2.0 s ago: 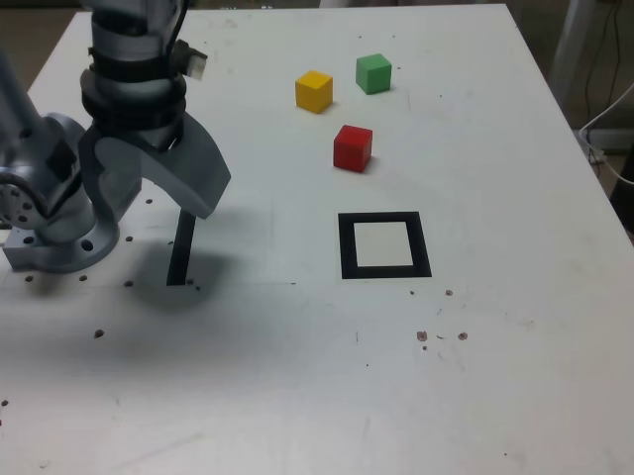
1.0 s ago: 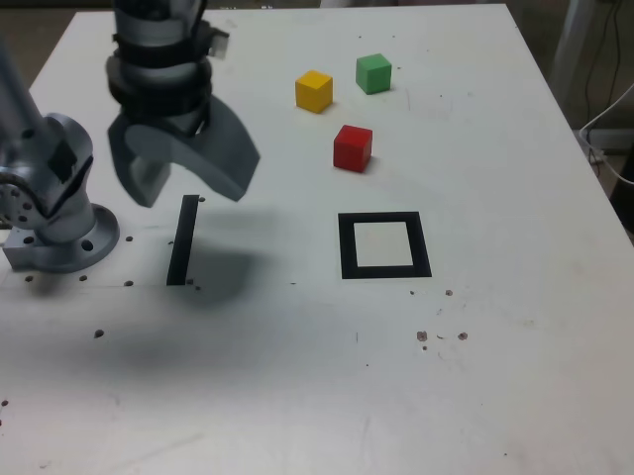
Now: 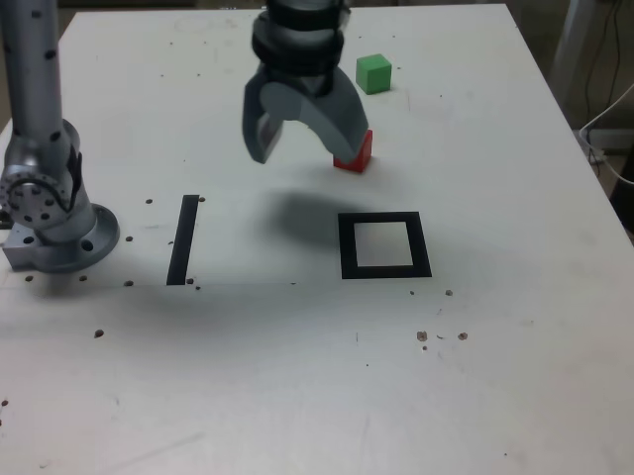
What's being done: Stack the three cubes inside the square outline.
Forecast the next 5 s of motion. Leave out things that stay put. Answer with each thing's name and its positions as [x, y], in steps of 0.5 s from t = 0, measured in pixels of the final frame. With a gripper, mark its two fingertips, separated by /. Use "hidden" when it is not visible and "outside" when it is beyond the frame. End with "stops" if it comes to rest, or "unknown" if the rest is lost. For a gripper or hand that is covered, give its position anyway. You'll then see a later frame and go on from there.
red cube: [353, 148] [353, 148] [353, 148] [348, 148] [343, 147] [354, 176] [366, 205] [376, 230] [377, 235] stops
gripper: [353, 180]/[275, 152] [382, 172]/[313, 146] [374, 175]/[330, 159] [347, 164]/[328, 156] [352, 164]/[332, 157] [364, 184]/[342, 179] [379, 223]/[355, 220] [384, 249]/[360, 246] [434, 258]/[355, 248] [432, 253]/[349, 243] [381, 181]/[301, 170]

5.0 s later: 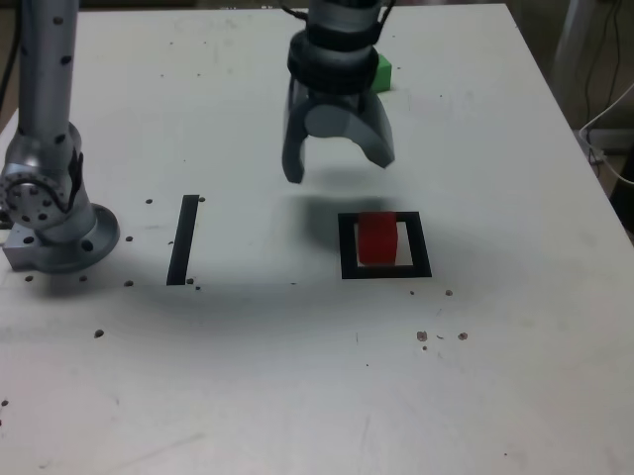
yellow cube: hidden [314, 92] [314, 92] [314, 92] [314, 92] [315, 93] [315, 93] [317, 96] [321, 104] [326, 117] [335, 144]
gripper: [381, 181]/[301, 170] [349, 135]/[274, 120] [347, 99]/[275, 81] [337, 102]/[272, 78] [343, 117]/[283, 94] [344, 124]/[291, 104] [323, 117]/[296, 107] [318, 117]/[302, 112] [325, 119]/[308, 115] [338, 121]/[318, 118] [342, 178]/[319, 174]

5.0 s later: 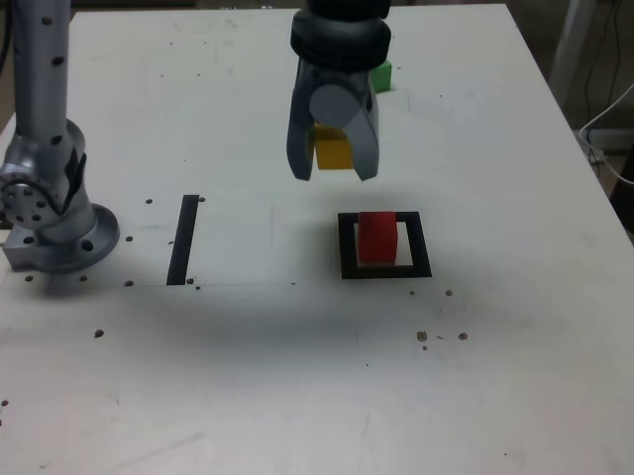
yellow cube: [335, 144] [357, 180] [372, 201] [377, 207] stops
gripper: [342, 178]/[319, 174] [364, 214]/[340, 210] [377, 237]/[353, 232] [400, 246]/[360, 238] [433, 256]/[344, 239] [428, 180]/[337, 171] [407, 129]/[329, 125] [420, 94]/[349, 92] [414, 84]/[350, 81] [413, 86]/[354, 83] [393, 99]/[354, 97]

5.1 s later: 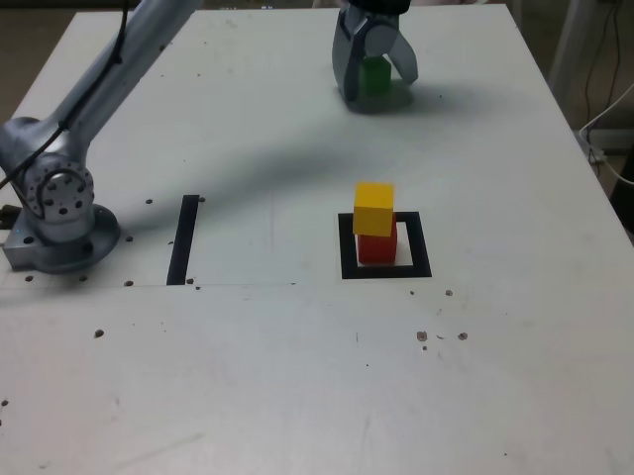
green cube: [373, 74] [374, 75] [381, 71] [388, 67] [381, 82] [368, 112] [360, 142] [365, 162] [373, 174] [377, 180] [378, 180]
gripper: [386, 99]/[355, 97] [380, 94]/[364, 93] [383, 96]/[367, 95] [394, 90]/[376, 88] [387, 110]/[366, 107] [374, 145]/[350, 140] [364, 178]/[340, 171] [368, 194]/[343, 188] [383, 207]/[358, 201] [444, 226]/[351, 203] [430, 178]/[332, 162]

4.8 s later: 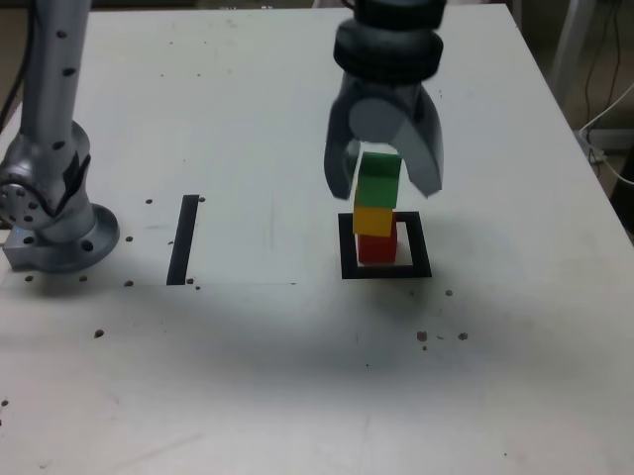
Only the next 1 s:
gripper: [449, 205]/[352, 186] [367, 171]/[272, 154] [273, 201]/[184, 183]

